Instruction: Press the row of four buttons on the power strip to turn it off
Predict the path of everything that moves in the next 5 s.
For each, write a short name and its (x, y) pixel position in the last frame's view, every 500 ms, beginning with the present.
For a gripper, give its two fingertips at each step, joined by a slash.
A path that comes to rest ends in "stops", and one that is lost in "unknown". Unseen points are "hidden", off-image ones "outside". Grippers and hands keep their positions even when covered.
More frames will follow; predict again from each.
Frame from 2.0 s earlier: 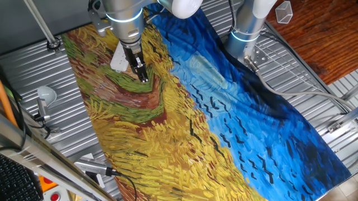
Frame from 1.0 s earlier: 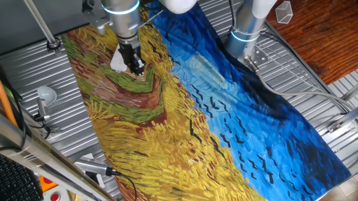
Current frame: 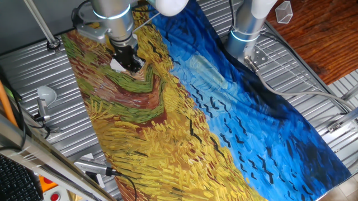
robot gripper: (133, 73)/(137, 71) (130, 69)/(134, 68) (128, 66)/(132, 65) (126, 63)/(130, 62) (126, 63)/(130, 62) (121, 50)/(130, 50) (117, 43)/(134, 45) (115, 40)/(137, 42) (118, 41)/(140, 44) stops

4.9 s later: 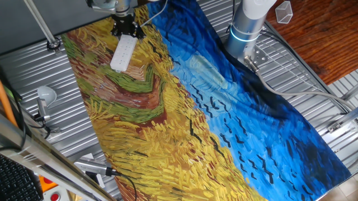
robot gripper: (119, 41)/(140, 44) (120, 42)/(142, 45) (120, 40)/(142, 43) (121, 42)/(143, 45) (122, 42)/(144, 45) (123, 42)/(144, 45) (123, 42)/(144, 45) (122, 39)/(144, 42) (121, 43)/(143, 46) (120, 47)/(141, 50) (119, 49)/(141, 52)

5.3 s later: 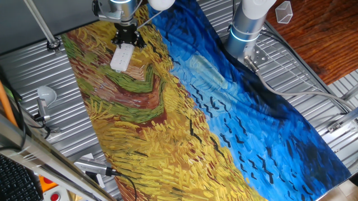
robot gripper: (119, 49)/(141, 52) (119, 49)/(141, 52) (118, 49)/(140, 51) (117, 48)/(139, 51) (117, 50)/(139, 52) (116, 53)/(138, 56) (117, 54)/(138, 57) (117, 55)/(139, 58) (120, 55)/(135, 57) (119, 55)/(136, 57) (116, 55)/(138, 58)

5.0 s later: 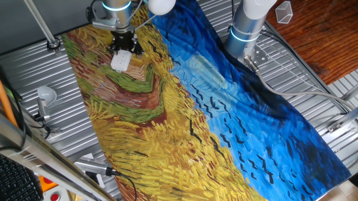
robot gripper: (116, 55)/(138, 58) (116, 59)/(138, 62) (115, 61)/(137, 64) (116, 62)/(135, 65) (117, 63)/(132, 66) stops

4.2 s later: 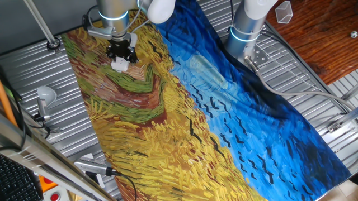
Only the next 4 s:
miniature soccer ball: (354, 35) (353, 35) (352, 35) (352, 35) (352, 35) (349, 33) (341, 28) (336, 24) (333, 21)
robot gripper: (115, 62)/(131, 64) (115, 62)/(131, 64) (115, 62)/(131, 64) (115, 61)/(131, 64) (115, 61)/(131, 64) (115, 61)/(131, 64) (115, 61)/(131, 63) (116, 55)/(132, 57) (117, 55)/(132, 57)

